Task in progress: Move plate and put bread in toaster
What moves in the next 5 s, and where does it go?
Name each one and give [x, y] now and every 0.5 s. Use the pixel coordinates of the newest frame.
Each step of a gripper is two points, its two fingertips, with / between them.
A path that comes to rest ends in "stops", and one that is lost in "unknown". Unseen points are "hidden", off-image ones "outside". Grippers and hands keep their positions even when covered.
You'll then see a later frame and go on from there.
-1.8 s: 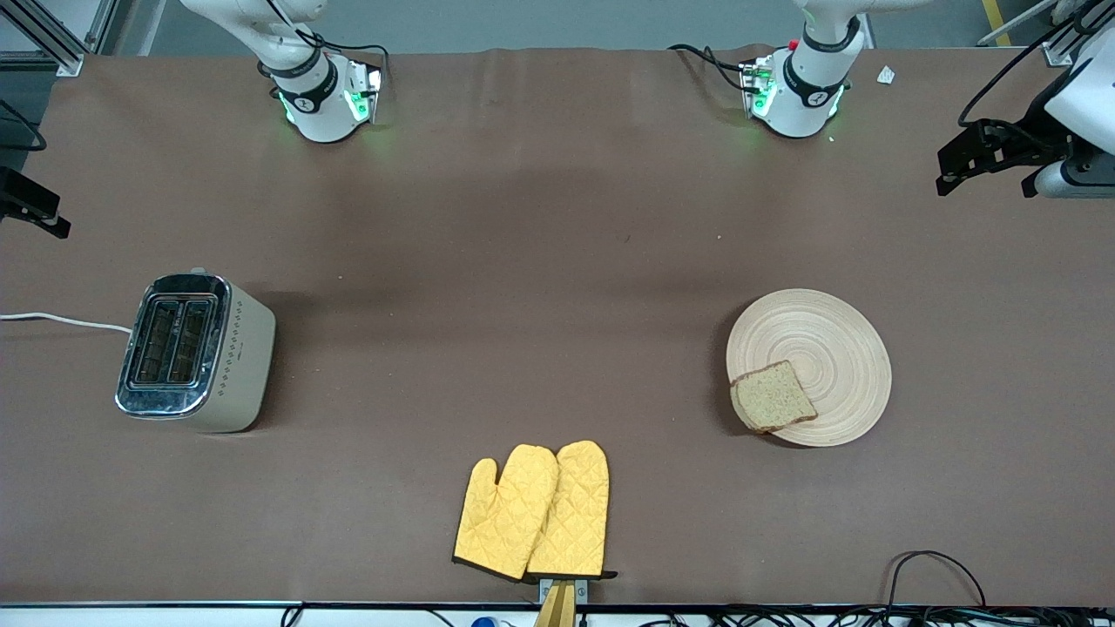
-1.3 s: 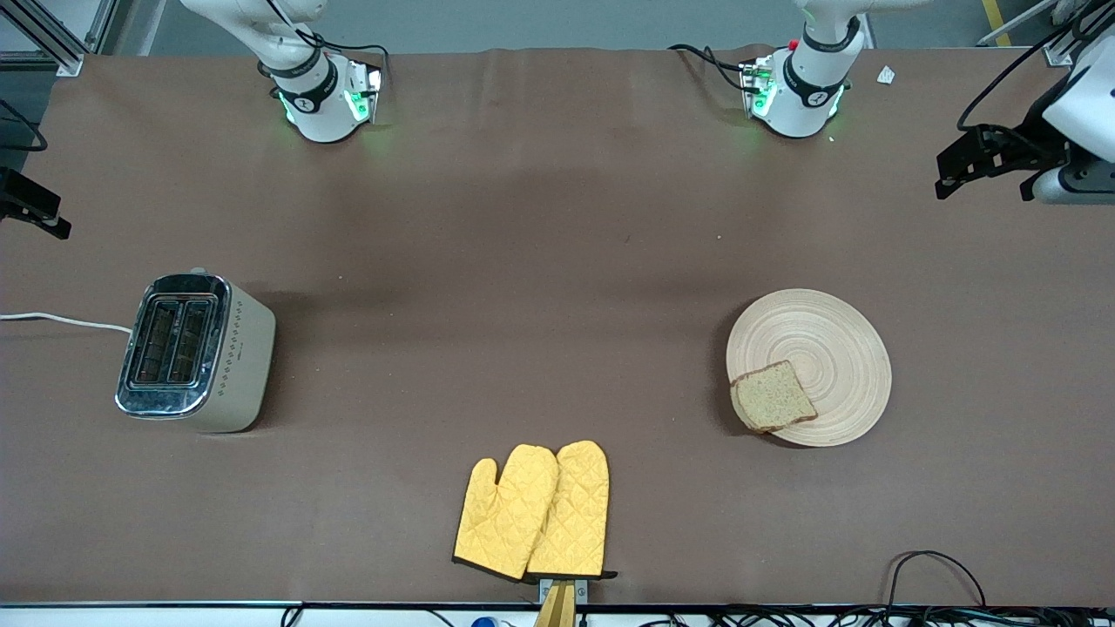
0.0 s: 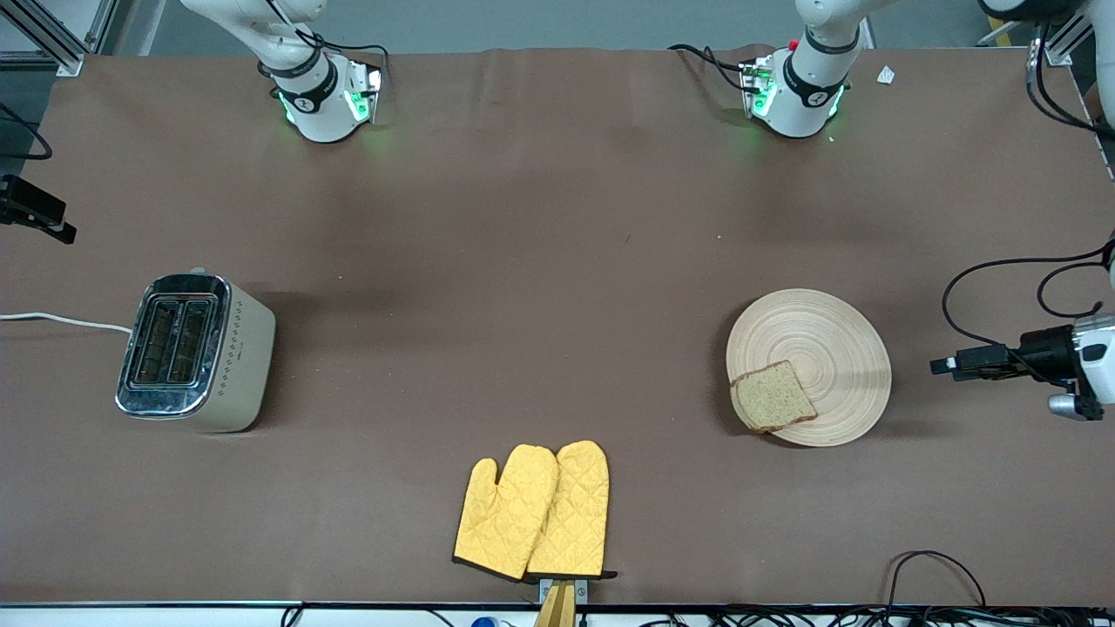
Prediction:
round wooden plate: [808, 367] [808, 367] [808, 367] [801, 365] [708, 356] [596, 346] [510, 344] [475, 336] stops
slice of bread: [773, 397] [773, 397] [773, 397] [760, 388] [664, 376] [550, 364] [467, 365] [434, 357] stops
robot's left gripper: [932, 370]/[952, 377] [890, 372]/[900, 383] [877, 374]/[882, 380] [867, 374]/[868, 376] [801, 383]/[802, 385] [666, 367]/[667, 369] [570, 360]/[571, 361] [530, 342]/[532, 343] [551, 370]/[563, 375] [649, 437]/[678, 438] [758, 427]/[800, 428]
robot's right gripper: outside/[72, 238] outside/[72, 238] [14, 247]/[87, 242] [157, 314]/[217, 302] [290, 367]/[343, 356] [311, 387]/[359, 380] [318, 391]/[366, 385] [332, 392]/[377, 381] [346, 394]/[387, 378] [370, 389]/[408, 371] [382, 384]/[411, 369]

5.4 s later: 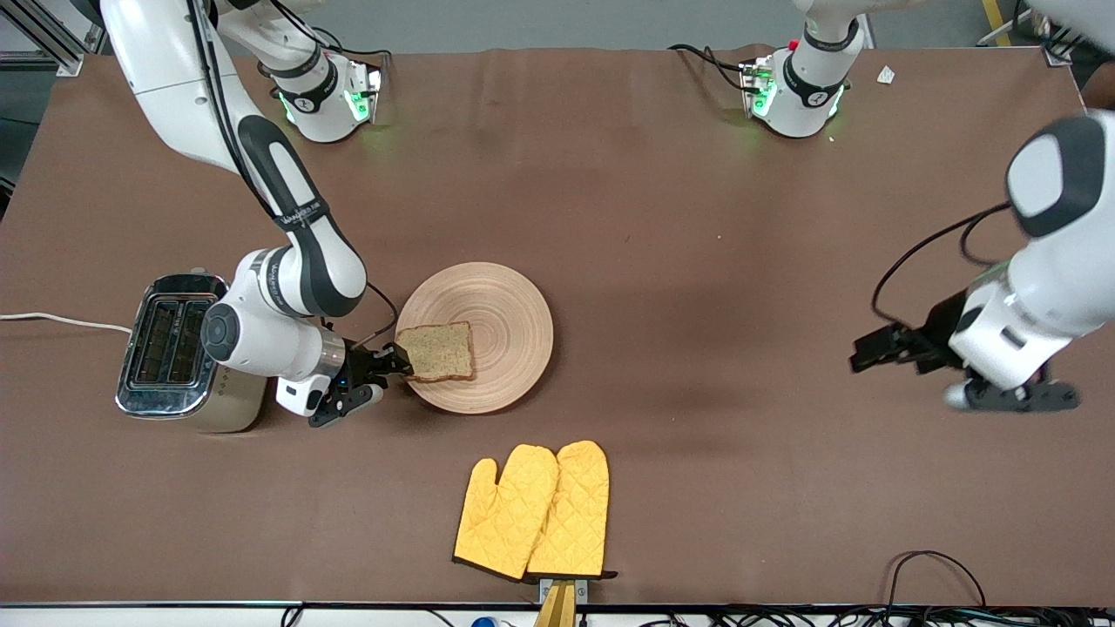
slice of bread: [436, 352] [436, 352] [436, 352] [436, 352] [440, 354] [442, 355] [352, 347] [263, 339] [184, 340] hidden hidden
robot's left gripper: [854, 366]/[913, 368] [973, 227]/[1050, 225] [979, 188]/[1057, 185] stops
robot's right gripper: [386, 382]/[410, 369] [389, 378]/[410, 366] [391, 377]/[409, 367] [399, 375]/[410, 368] [405, 372]/[407, 371] [412, 366]/[414, 365] [356, 344]/[358, 344] [222, 339]/[225, 339] [112, 325]/[116, 325] [97, 320]/[101, 321] [104, 338]/[108, 338]

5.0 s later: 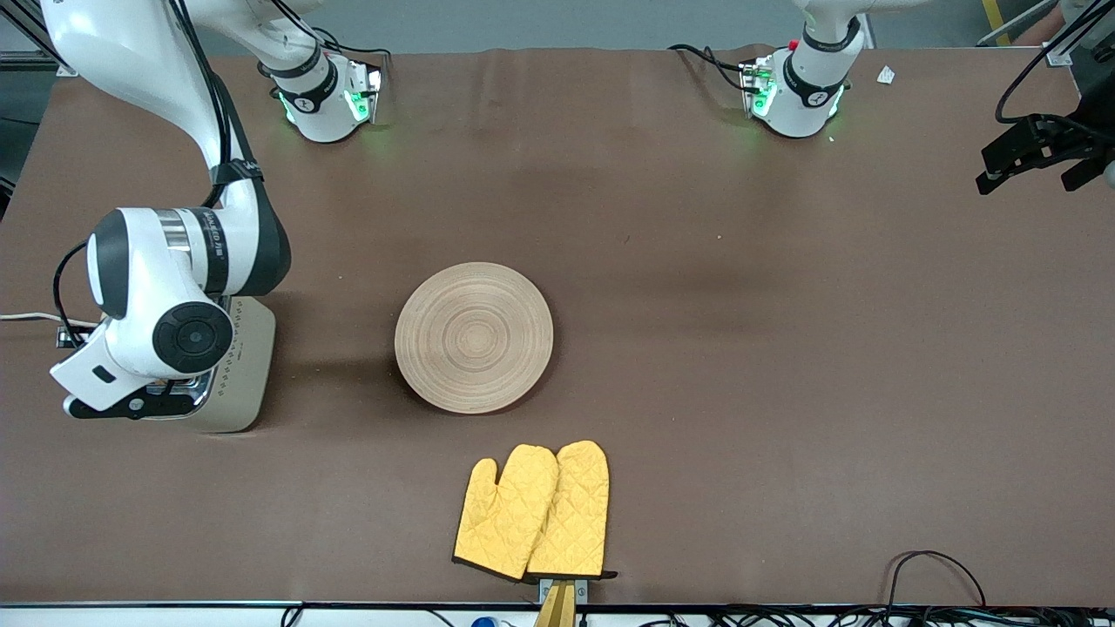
slice of bread: hidden hidden hidden hidden [159, 332] [159, 333] hidden [178, 347] stops
robot's right gripper: [104, 339]/[108, 339] [113, 348]/[117, 348] [126, 336]/[129, 336] [119, 333]/[122, 332] [116, 332]/[119, 331] [118, 353]/[128, 351] [109, 365]/[175, 358] [131, 361]/[208, 357] [54, 297]/[138, 298] [1, 224]/[86, 226] outside/[54, 216]

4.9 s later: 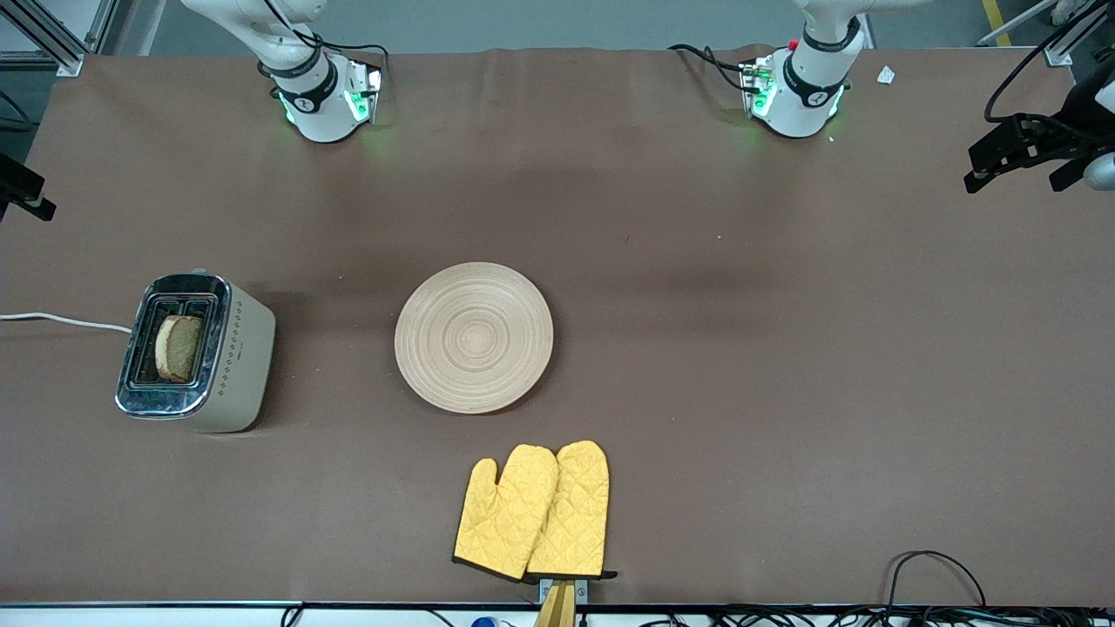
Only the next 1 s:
robot's right gripper: outside/[52, 215] outside/[73, 220] [23, 228]/[101, 221]

